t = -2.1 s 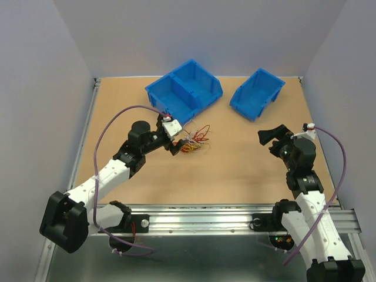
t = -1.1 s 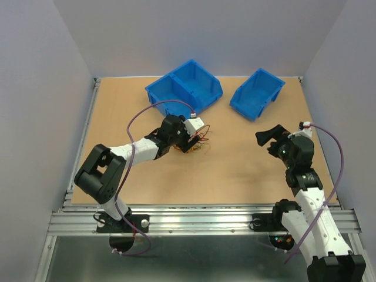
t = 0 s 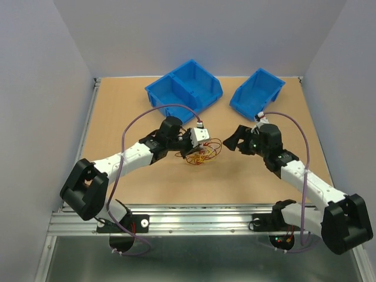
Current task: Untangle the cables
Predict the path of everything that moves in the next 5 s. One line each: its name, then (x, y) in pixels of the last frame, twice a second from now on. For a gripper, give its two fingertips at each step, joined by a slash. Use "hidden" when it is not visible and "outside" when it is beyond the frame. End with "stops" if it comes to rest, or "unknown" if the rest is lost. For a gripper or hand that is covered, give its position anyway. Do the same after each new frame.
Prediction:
dark red cable: (204, 150) (204, 152) (203, 152) (200, 146) (197, 151) (198, 151) (215, 146) (236, 140) (257, 134) (252, 126) (242, 114)
yellow cable: (201, 156) (201, 157) (201, 158) (199, 152) (198, 157) (194, 157) (183, 146) (171, 131) (159, 117) (175, 132) (194, 149)
bright red cable: (199, 155) (199, 157) (199, 158) (195, 153) (196, 157) (196, 155) (185, 145) (170, 133) (156, 121) (173, 135) (193, 152)
white cable: (199, 150) (199, 152) (199, 152) (196, 147) (196, 151) (195, 151) (186, 139) (174, 125) (162, 110) (178, 126) (197, 146)
thin brown wire: (200, 152) (200, 153) (200, 153) (197, 149) (197, 152) (196, 151) (185, 141) (171, 128) (158, 116) (175, 130) (195, 147)
robot's left gripper: (201, 149)/(201, 149) (200, 151)/(200, 151) (200, 152)/(200, 152) (196, 146)/(196, 146) (196, 151)/(196, 151) (195, 148)/(195, 148) (180, 129)/(180, 129) (160, 113)/(160, 113) (147, 108)/(147, 108) (177, 125)/(177, 125) (189, 140)/(189, 140)
robot's right gripper: (224, 141)/(237, 144) (213, 139)/(223, 139) (208, 145)/(213, 145) (215, 141)/(215, 141) (206, 146)/(218, 143) (202, 152)/(203, 152) (216, 142)/(216, 142) (253, 135)/(253, 135) (291, 140)/(291, 140) (281, 128)/(281, 128) (256, 86)/(256, 86)

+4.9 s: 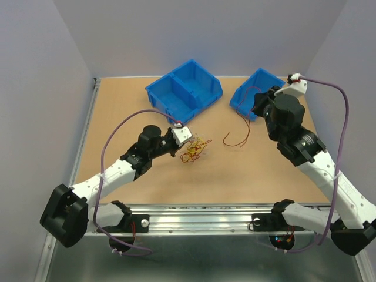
dark red cable: (243, 119) (238, 93) (256, 85) (251, 101) (250, 104) (249, 105) (250, 105) (250, 105) (250, 105) (251, 103) (255, 96)
robot's right gripper: (258, 93)/(258, 93) (262, 59)/(262, 59) (281, 49)/(281, 49) (275, 80)/(275, 80) (265, 91)/(265, 91) (256, 88)/(266, 93) (247, 93)/(263, 101) (237, 115)/(252, 124) (239, 120)/(244, 124) (240, 113)/(240, 113) (251, 91)/(252, 92)

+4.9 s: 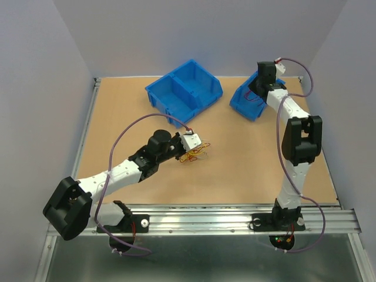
yellow cable: (193, 153) (193, 153) (193, 151) (191, 150) (196, 140) (202, 128) (208, 116) (219, 119) (225, 125) (210, 143) (201, 155)
bright red cable: (193, 154) (193, 154) (193, 153) (192, 151) (192, 141) (193, 129) (193, 118) (196, 122) (200, 133) (199, 147) (197, 154)
white cable: (197, 152) (197, 152) (196, 148) (194, 145) (186, 134) (177, 122) (168, 110) (157, 110) (146, 110) (162, 123) (174, 132)
thin brown wire: (195, 152) (195, 152) (195, 149) (193, 146) (187, 136) (180, 124) (173, 112) (147, 110) (124, 104) (158, 123) (180, 138)
robot's left gripper: (191, 142)/(191, 142) (191, 142)/(191, 142) (191, 141)/(191, 141) (190, 139)/(190, 139) (185, 132)/(185, 132) (180, 129)/(180, 129) (146, 109)/(146, 109) (118, 106)/(118, 106) (108, 104)/(108, 104) (147, 116)/(147, 116) (164, 130)/(164, 130)
robot's right gripper: (253, 87)/(253, 87) (245, 89)/(257, 96) (221, 119)/(232, 122) (204, 126)/(215, 126) (195, 130)/(205, 127) (199, 135)/(199, 135) (246, 119)/(246, 119) (281, 118)/(281, 118) (283, 119)/(283, 119) (222, 122)/(236, 122) (196, 139)/(205, 129)

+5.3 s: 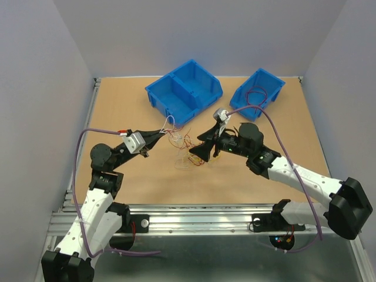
yellow cable: (201, 155) (201, 155) (201, 155) (202, 155) (204, 155) (204, 154) (206, 153) (207, 152) (207, 150) (207, 146) (203, 144)
bright red cable: (197, 154) (197, 154) (197, 154) (198, 154) (199, 154) (200, 154) (200, 154) (200, 154) (200, 152) (199, 150) (198, 143)
white cable: (175, 133) (176, 133) (178, 134) (185, 136) (195, 142) (195, 142) (195, 143) (196, 143) (199, 136) (203, 124) (185, 113)
thin brown wire: (180, 138) (181, 138) (182, 138) (190, 136) (195, 139) (198, 137) (202, 133) (207, 130) (211, 127) (215, 123) (226, 124)
robot's left gripper: (165, 130)/(165, 130) (166, 131)/(166, 131) (168, 132)/(168, 132) (163, 123)/(174, 142) (172, 127)/(182, 146) (197, 140)/(201, 151) (196, 132)/(197, 133) (192, 130)/(196, 136) (198, 137)/(200, 141) (198, 116)/(198, 116) (169, 101)/(169, 101)
robot's right gripper: (189, 150)/(195, 138) (186, 151)/(189, 146) (187, 147)/(187, 147) (198, 131)/(198, 131) (203, 129)/(203, 129) (202, 130)/(202, 130) (216, 120)/(216, 120) (219, 119)/(219, 119) (218, 120)/(218, 120) (226, 116)/(226, 116) (249, 119)/(249, 119)

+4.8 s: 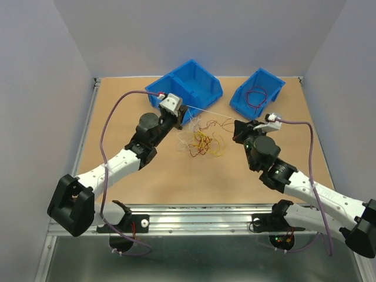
yellow cable: (206, 144) (186, 147) (169, 150) (169, 150) (169, 150) (169, 150) (169, 151) (173, 154) (189, 172) (172, 134) (181, 140)
bright red cable: (200, 145) (186, 142) (173, 142) (173, 142) (173, 142) (173, 142) (174, 142) (178, 146) (195, 171) (181, 151) (184, 155)
white cable: (200, 119) (174, 111) (174, 114) (178, 119) (180, 120) (180, 121) (182, 125) (181, 130) (185, 131) (153, 88) (163, 87)
thin brown wire: (217, 125) (248, 121) (262, 113) (252, 100) stops
robot's left gripper: (185, 105)/(185, 105) (147, 97)/(147, 97) (167, 104)/(167, 104) (175, 109)/(175, 109) (176, 110)/(176, 110) (178, 111)/(178, 111) (184, 116)/(184, 116) (183, 120)/(183, 120) (182, 110)/(182, 110) (122, 47)/(122, 47) (131, 58)/(131, 58)
robot's right gripper: (239, 119)/(239, 119) (280, 120)/(280, 120) (262, 106)/(262, 106) (255, 80)/(255, 80) (257, 90)/(257, 90) (251, 81)/(262, 88) (217, 101)/(230, 103) (195, 132)/(204, 130) (179, 142)/(185, 134) (173, 142)/(175, 139) (178, 138)/(178, 138)

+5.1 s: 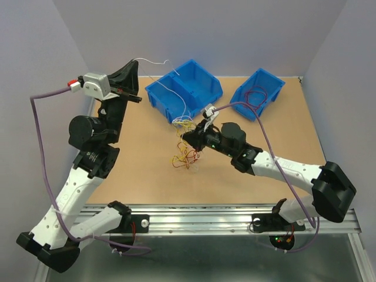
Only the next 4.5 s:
yellow cable: (183, 143) (219, 121) (213, 120) (217, 125) stops
bright red cable: (186, 157) (194, 154) (197, 154) stops
white cable: (167, 89) (102, 81) (100, 78) (165, 79) (169, 89) (165, 85) (173, 81) hidden hidden hidden
robot's left gripper: (134, 59)/(134, 59) (51, 67)/(51, 67) (74, 74)/(74, 74) (144, 52)/(144, 52) (170, 77)/(170, 77) (147, 55)/(147, 55) (160, 40)/(160, 40) (163, 61)/(163, 61) (158, 85)/(158, 85) (159, 90)/(175, 99)
robot's right gripper: (182, 134)/(182, 134) (221, 121)/(221, 121) (219, 124)/(219, 124) (219, 121)/(219, 121) stops

